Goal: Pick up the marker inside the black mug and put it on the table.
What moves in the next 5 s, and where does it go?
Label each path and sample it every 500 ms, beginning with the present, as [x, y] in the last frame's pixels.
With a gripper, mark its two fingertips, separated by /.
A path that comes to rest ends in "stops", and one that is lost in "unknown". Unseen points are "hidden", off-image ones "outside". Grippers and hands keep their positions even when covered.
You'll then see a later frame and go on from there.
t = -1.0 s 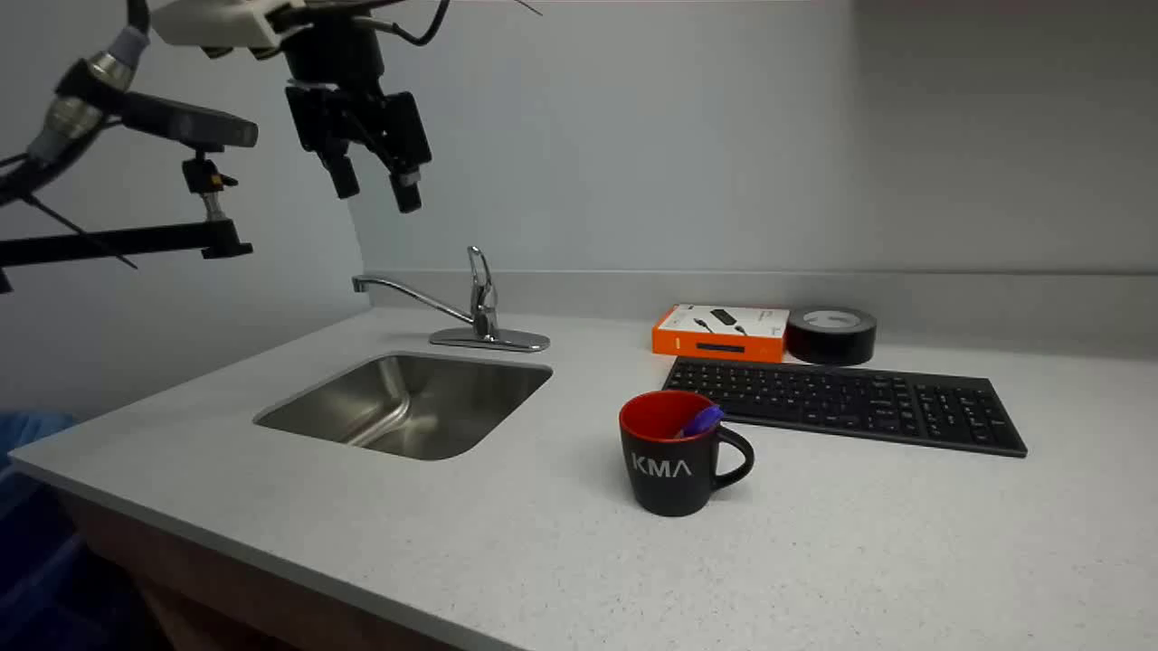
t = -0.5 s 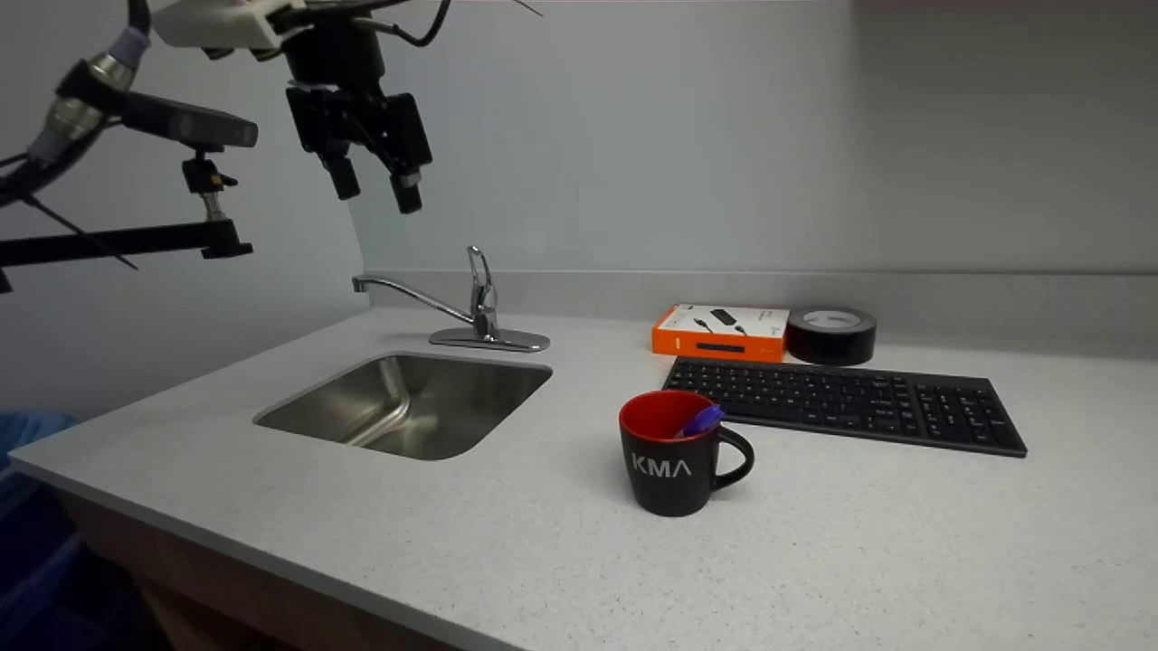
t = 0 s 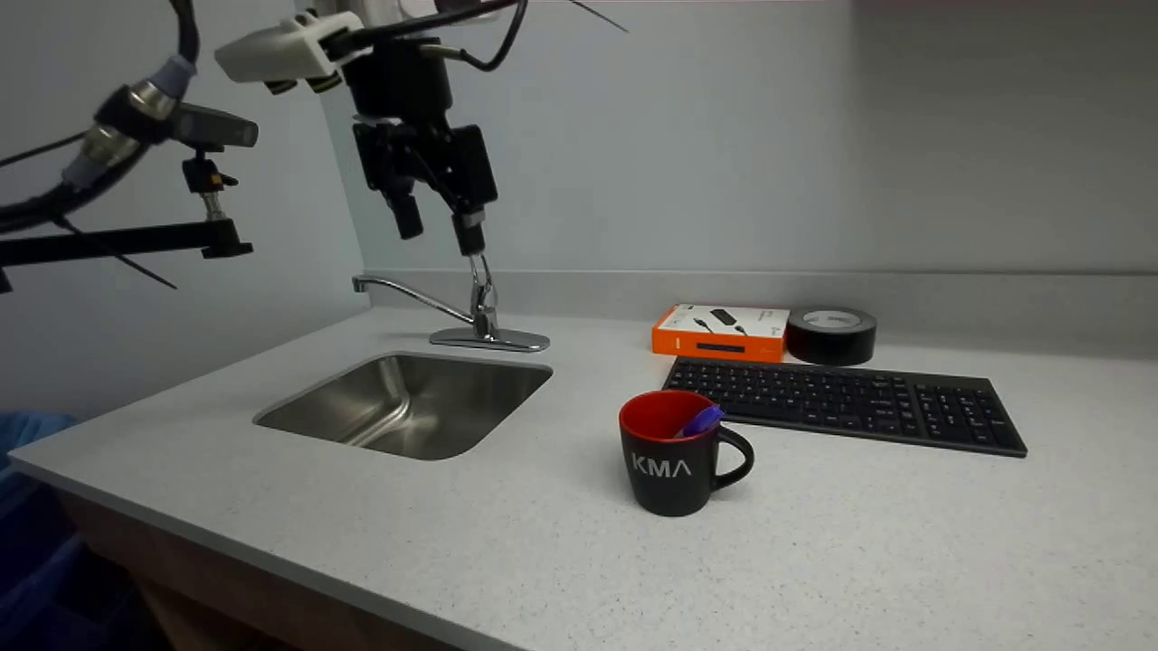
gripper: [473, 251]/[416, 236] [536, 312]/[475, 289] [535, 315]/[473, 293] [596, 339]/[527, 310] [736, 392]/[647, 345] [752, 399]/[660, 350] [745, 411]/[659, 357] [726, 430]/[652, 366] [723, 436]/[656, 369] [726, 444]/[661, 379] [724, 437]/[680, 389]

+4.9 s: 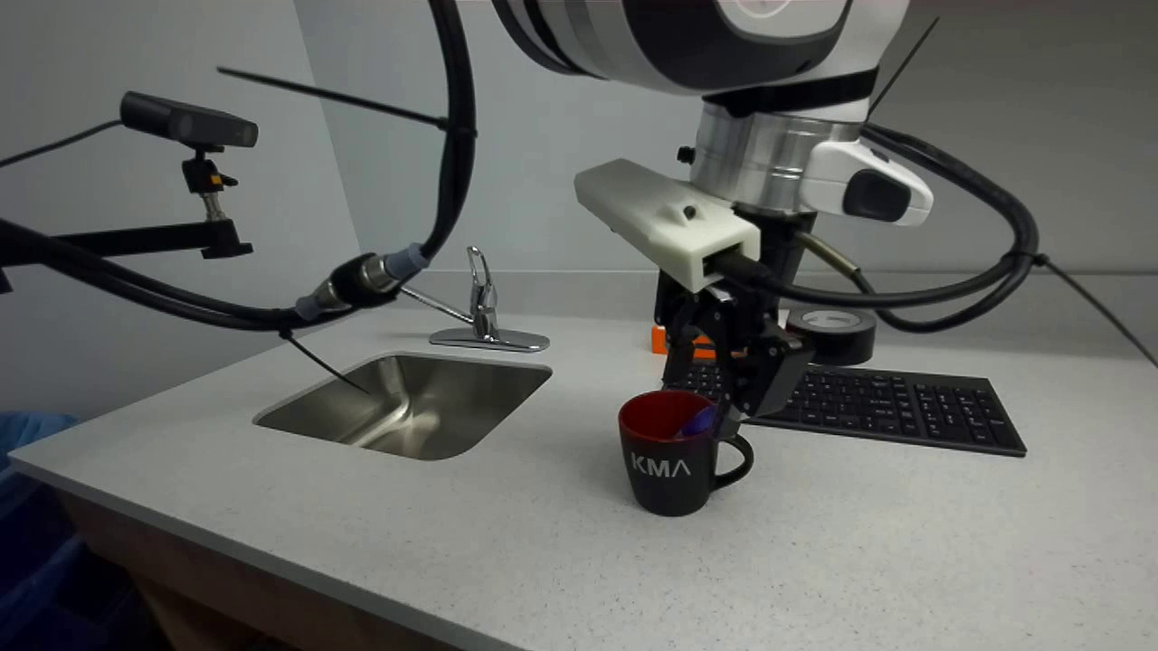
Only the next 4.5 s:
gray marker with blue cap: [678, 441] [682, 420] [685, 398] [686, 372] [626, 316] [530, 381] [528, 459] [558, 475] [566, 464] [563, 463]
gripper: [725, 439]/[676, 385] [717, 421]/[704, 406] [723, 405]/[712, 394] [716, 345]/[704, 335] [649, 271]/[637, 265] [541, 332]/[529, 327] [551, 433]/[540, 430] [599, 426]/[589, 423] [639, 412]/[598, 404] [656, 400]/[599, 389]

